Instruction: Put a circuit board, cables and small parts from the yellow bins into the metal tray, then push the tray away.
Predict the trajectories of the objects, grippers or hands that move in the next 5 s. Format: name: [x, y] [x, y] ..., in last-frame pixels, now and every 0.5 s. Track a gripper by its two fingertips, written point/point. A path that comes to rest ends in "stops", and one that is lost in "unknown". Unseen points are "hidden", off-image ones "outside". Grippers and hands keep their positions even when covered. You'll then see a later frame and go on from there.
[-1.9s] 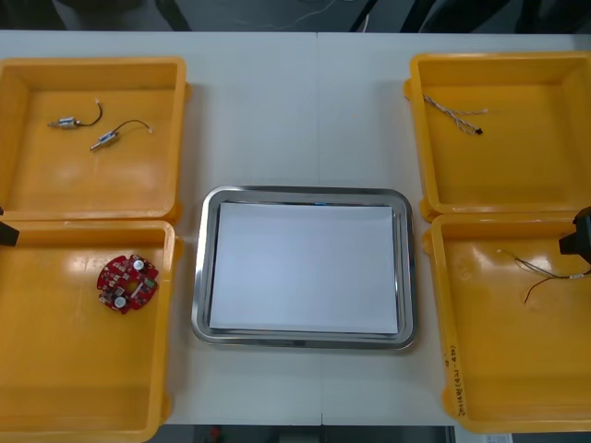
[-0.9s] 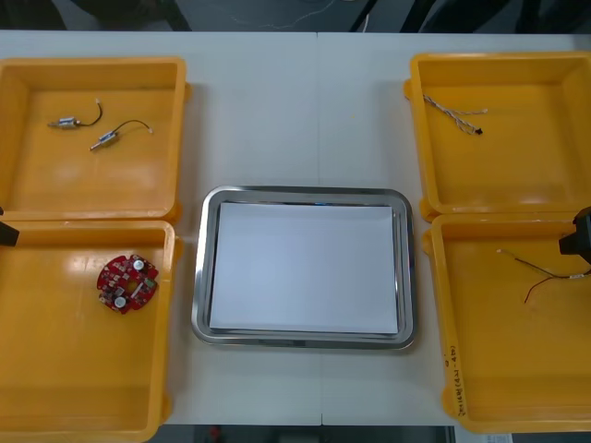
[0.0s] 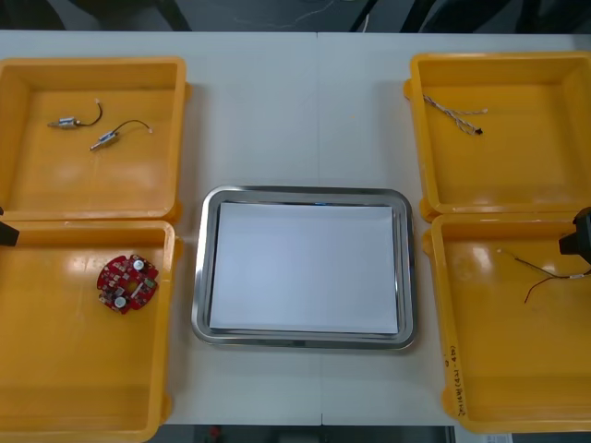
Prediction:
robot's left gripper: [13, 240]/outside [13, 240]/outside [13, 240]/outside [13, 240]/outside [13, 240]/outside [13, 240]/outside [15, 247]/outside [27, 254]/outside [54, 269]/[20, 264] [96, 278]/[65, 273] [117, 296]/[87, 287]
robot's right gripper: [561, 248]/outside [561, 248]/outside [561, 248]/outside [561, 248]/outside [561, 248]/outside [561, 248]/outside [564, 246]/outside [575, 246]/outside [560, 259]/outside [548, 256]/[580, 269] [528, 268]/[558, 281]

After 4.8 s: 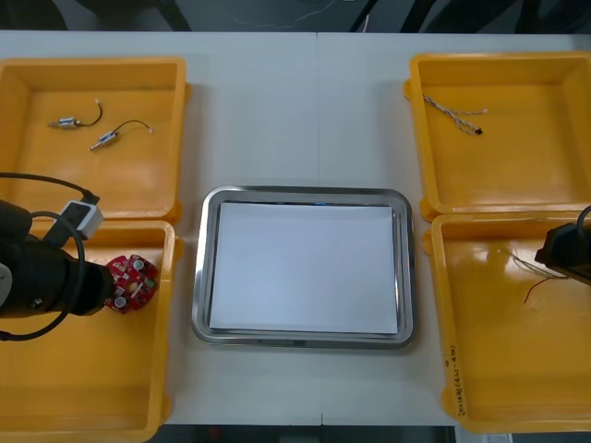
red round circuit board: [127, 283] [127, 283] [127, 283] [127, 283] [127, 283] [130, 286] [122, 290] [111, 295] [97, 304] [81, 316] [65, 328]
multicolored wire harness: [551, 273] [551, 273] [551, 273] [551, 273] [551, 272] [556, 260] [552, 267] [545, 279] [538, 288] [529, 296] [520, 304]
robot's left gripper: [110, 290]/[80, 283] [124, 300]/[95, 290] [131, 309]/[102, 297] [144, 312]/[117, 299] [145, 308]/[118, 295] [140, 306]/[120, 297] [133, 304]/[126, 301] [120, 308]/[112, 305] [82, 327]/[74, 325] [67, 349]/[58, 347] [65, 352]/[56, 350]
robot's right gripper: [538, 258]/[569, 271] [518, 275]/[546, 288] [519, 285]/[547, 300] [512, 288]/[538, 303] [524, 296]/[525, 296] [531, 284]/[532, 284] [545, 288]/[545, 288] [554, 305]/[554, 305] [534, 323]/[535, 323] [533, 333]/[534, 333] [518, 324]/[550, 343]

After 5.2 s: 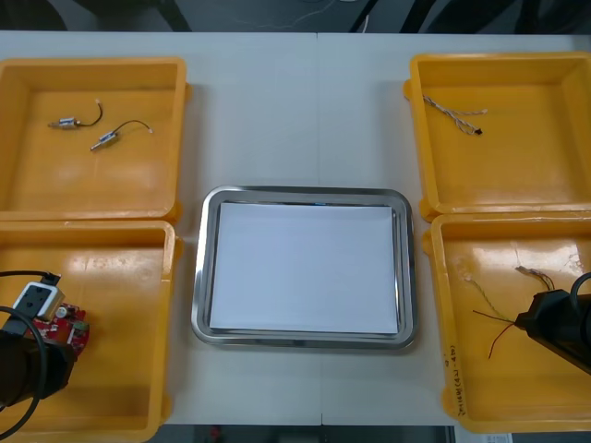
multicolored wire harness: [516, 307] [516, 307] [516, 307] [516, 307] [516, 307] [516, 307] [516, 307] [516, 308] [517, 309] [518, 310] [546, 317]
robot's left gripper: [62, 353]/[53, 351] [58, 355]/[49, 353] [69, 354]/[38, 347] [70, 354]/[39, 347] [53, 337]/[19, 330] [48, 304]/[11, 303] [48, 294]/[10, 295] [64, 287]/[30, 304] [61, 290]/[31, 312] [60, 294]/[33, 318] [74, 296]/[49, 322]
robot's right gripper: [519, 323]/[550, 343] [538, 292]/[570, 314] [549, 272]/[579, 295] [551, 286]/[577, 313] [530, 279]/[549, 307] [530, 297]/[548, 325] [520, 302]/[538, 330] [518, 304]/[536, 331] [522, 311]/[533, 327] [528, 320]/[529, 321] [563, 324]/[564, 325]

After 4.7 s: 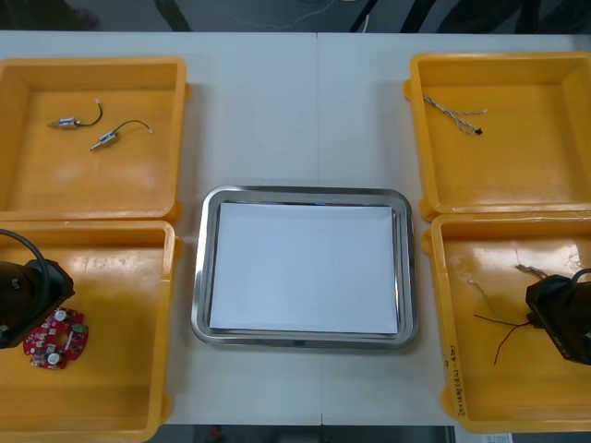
red round circuit board: [55, 338] [55, 338] [55, 338] [55, 338] [55, 338] [57, 338] [55, 334] [36, 331] [17, 327] [19, 302] [59, 263]
multicolored wire harness: [519, 310] [563, 321] [562, 292] [559, 270] [542, 261] [503, 256] [484, 262] [478, 259] [472, 257] stops
robot's left gripper: [66, 294]/[40, 319] [83, 300]/[59, 325] [88, 301]/[65, 326] [88, 315]/[65, 341] [87, 314]/[65, 340] [82, 322]/[71, 334] [79, 326]/[75, 330] [75, 336]/[71, 341] [40, 331]/[35, 336] [36, 311]/[30, 314] [69, 271]/[63, 272]
robot's right gripper: [530, 319]/[531, 320] [587, 322]/[588, 323] [587, 277]/[589, 278] [589, 255]/outside [557, 242]/[559, 241] [509, 233]/[510, 232] [484, 241]/[485, 241] [470, 237]/[471, 236] [468, 234]/[469, 233] stops

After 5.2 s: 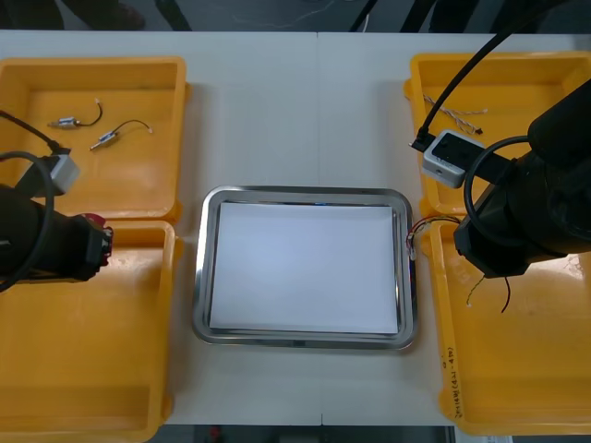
red round circuit board: [80, 247] [139, 242] [182, 255] [225, 269] [240, 283] [243, 288] stops
multicolored wire harness: [469, 256] [469, 256] [467, 255] [465, 255] [464, 255] [464, 255] [462, 257] [459, 260] [435, 271] [399, 286] [362, 302]
robot's left gripper: [93, 266]/[87, 267] [145, 266]/[139, 265] [193, 274]/[187, 272] [234, 291]/[229, 289] [247, 303]/[242, 301] [252, 305]/[248, 304] [267, 309]/[238, 300] [267, 305]/[239, 297] [246, 261]/[215, 261] [196, 230]/[163, 234] [141, 195]/[107, 203]
robot's right gripper: [468, 234]/[469, 232] [468, 233]/[469, 232] [467, 233]/[468, 232] [464, 233]/[464, 232] [463, 233]/[464, 232] [463, 233]/[464, 232] [463, 233]/[464, 232] [463, 233]/[464, 232] [432, 252]/[433, 251] [377, 273]/[377, 272] [360, 290]/[360, 289]

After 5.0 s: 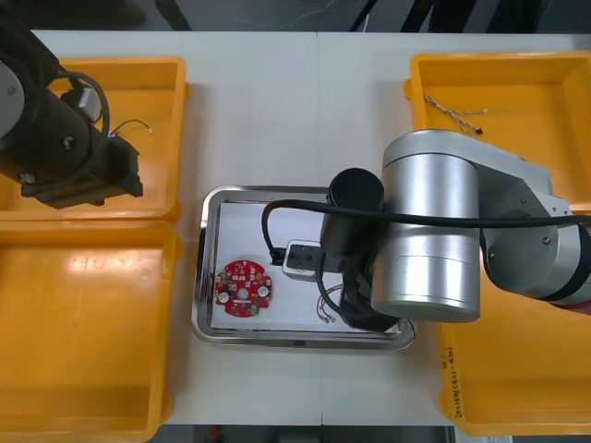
multicolored wire harness: [362, 302] [356, 307] [351, 308] [346, 305] stops
robot's left gripper: [141, 195]/[107, 203] [106, 179]/[73, 180] [91, 153]/[60, 150] [104, 134]/[75, 131] [110, 140]/[85, 132] [124, 141]/[101, 131] [121, 147]/[98, 137] [118, 144]/[105, 138] [119, 144]/[112, 141] [124, 152]/[117, 149] [115, 135]/[107, 130]
robot's right gripper: [360, 290]/[360, 289] [347, 289]/[347, 287] [347, 295]/[347, 293] [333, 290]/[334, 289] [339, 299]/[342, 269] [345, 286]/[351, 254] [344, 224]/[356, 191] [370, 157]/[390, 127] [427, 117]/[454, 95] [474, 104]/[505, 87] [493, 117]/[524, 106]

